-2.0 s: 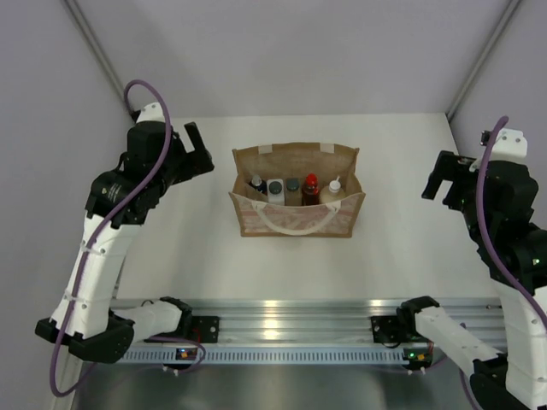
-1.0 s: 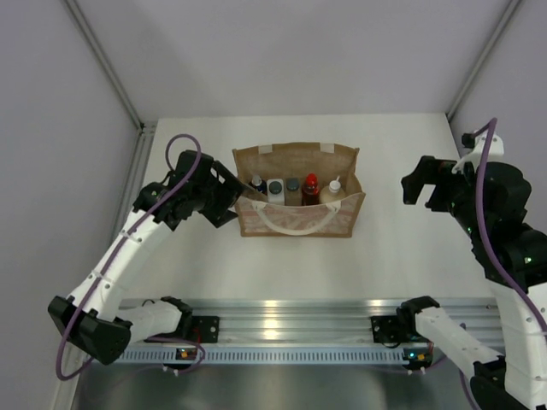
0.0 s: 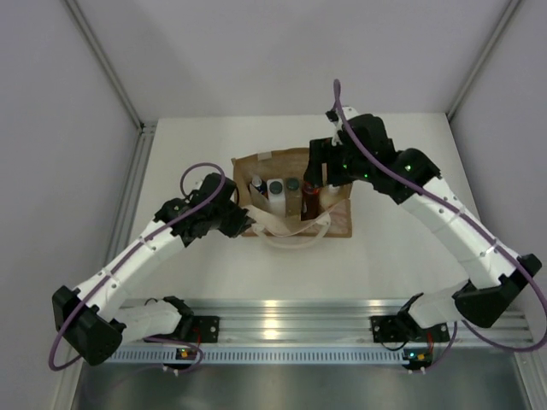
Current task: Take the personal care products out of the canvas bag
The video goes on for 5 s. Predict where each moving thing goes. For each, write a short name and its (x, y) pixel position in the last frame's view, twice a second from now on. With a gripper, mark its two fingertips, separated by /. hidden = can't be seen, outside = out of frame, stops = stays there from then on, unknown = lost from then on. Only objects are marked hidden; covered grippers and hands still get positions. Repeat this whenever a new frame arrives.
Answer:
pale grey squeeze tube: (259, 201) (259, 201) (259, 201) hidden hidden (267, 173) (324, 145) (412, 152) (399, 190) (397, 195) (397, 196)
right gripper: (309, 184)/(334, 184) (275, 186)/(293, 187) (252, 200)/(270, 200) (255, 205)/(265, 204) (258, 201)/(264, 200) (268, 172)/(274, 173) (334, 141)/(338, 149) (418, 146)/(422, 155) (403, 178)/(410, 180) (395, 184)/(413, 186) (393, 163)/(415, 166)

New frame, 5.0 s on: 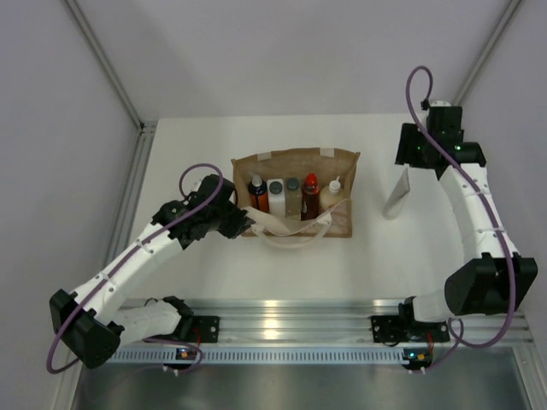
orange bottle with dark blue top: (259, 195) (259, 195) (259, 195) (259, 195) (259, 195) (259, 195) (258, 187) (260, 171) (282, 157) (354, 155) (382, 186)
right gripper: (399, 163)/(421, 167) (297, 161)/(318, 161) (254, 189)/(272, 187) (251, 190)/(267, 189) (253, 186)/(264, 185) (253, 184)/(264, 184) (253, 172)/(262, 172) (256, 151)/(265, 153) (280, 133)/(289, 137) (355, 128)/(364, 133) (386, 166)/(394, 171)

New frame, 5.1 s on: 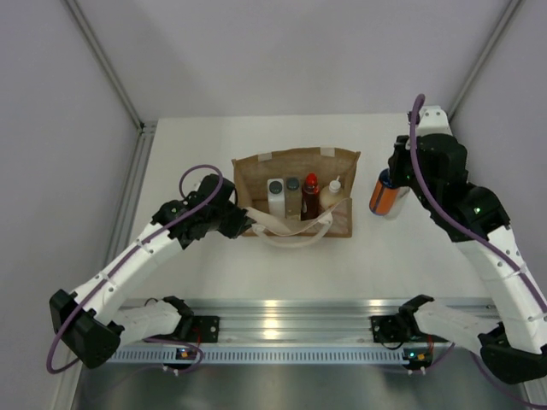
orange bottle with dark blue top: (385, 191) (380, 211) (375, 219) stops
right gripper: (390, 172)/(397, 177) (385, 195)/(391, 201) (379, 204)/(386, 208) (362, 197)/(381, 203) (338, 175)/(357, 180) (280, 183)/(301, 186) (279, 188)/(300, 188) (302, 185)/(322, 185) stops

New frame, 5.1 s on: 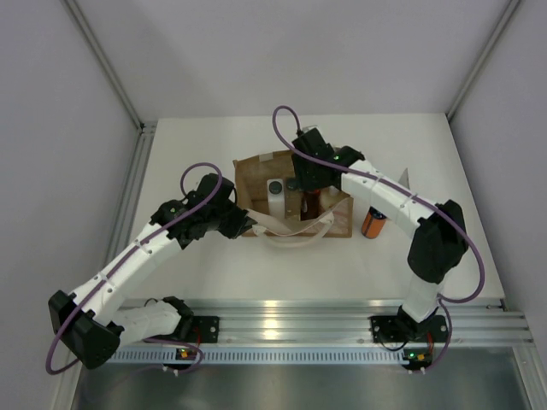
red bottle with red cap: (310, 197) (310, 197) (311, 197) (317, 190) (328, 178) (351, 167) (404, 178) (422, 182) (426, 182) (426, 171) (426, 171)
right gripper: (303, 189)/(322, 187) (303, 193)/(320, 191) (305, 193)/(319, 192) (313, 183)/(327, 183) (326, 168)/(340, 168) (351, 156)/(365, 158) (403, 167)/(417, 171) (420, 172)/(434, 176) (423, 173)/(437, 178) (421, 163)/(437, 167) (408, 141)/(428, 146)

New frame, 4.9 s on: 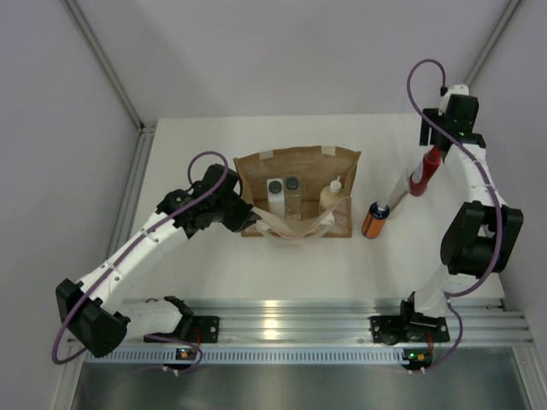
cream pump bottle: (331, 199) (331, 199) (331, 199) (331, 199) (331, 199) (331, 198) (330, 195) (328, 194) (328, 189) (329, 180) (346, 171)
right gripper: (424, 143)/(444, 149) (343, 131)/(364, 135) (314, 187)/(336, 188) (317, 201)/(337, 200) (319, 196)/(339, 194) (322, 190)/(338, 188) (325, 186)/(336, 185) (323, 185)/(334, 184) (323, 180)/(334, 179) (325, 167)/(337, 166) (347, 154)/(358, 154)

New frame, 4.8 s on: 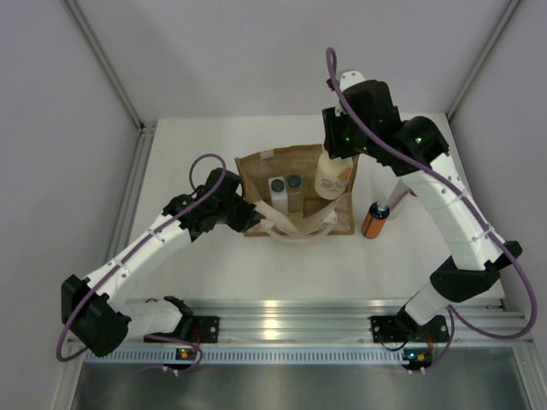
cream pump bottle: (334, 172) (369, 169) (436, 190) (433, 200) (429, 208) stops
right gripper: (333, 155)/(344, 154) (374, 151)/(385, 154) (441, 168)/(451, 172) (439, 181)/(449, 186) (434, 182)/(446, 187) (426, 162)/(445, 170) (334, 179)/(356, 182) (289, 194)/(311, 193) (290, 193)/(310, 190) (289, 193)/(309, 190) (288, 201)/(306, 195)

